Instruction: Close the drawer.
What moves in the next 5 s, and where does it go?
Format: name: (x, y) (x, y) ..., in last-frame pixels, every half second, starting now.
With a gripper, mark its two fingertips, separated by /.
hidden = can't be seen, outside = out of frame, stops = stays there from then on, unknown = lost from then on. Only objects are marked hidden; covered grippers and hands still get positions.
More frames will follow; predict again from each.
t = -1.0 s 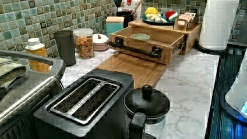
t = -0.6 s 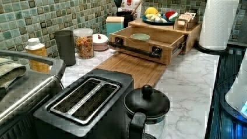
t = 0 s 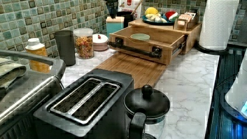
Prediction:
wooden drawer with black handle: (147, 44) (147, 44) (147, 44) (147, 44) (147, 44) (147, 44) (147, 44) (148, 43) (153, 40) (158, 37) (161, 36)
light green bowl: (140, 39) (140, 39) (140, 39) (140, 39) (140, 39) (140, 39) (140, 39) (141, 38) (146, 36) hidden hidden
black robot gripper: (112, 18)/(115, 18) (116, 34)/(118, 34) (112, 46)/(115, 45) (113, 48)/(116, 47) (117, 50)/(120, 50) (121, 57)/(123, 56) (127, 61)/(129, 61) (127, 57)/(130, 57) (130, 52)/(132, 51) (138, 47)/(141, 46) (142, 44)/(145, 43)

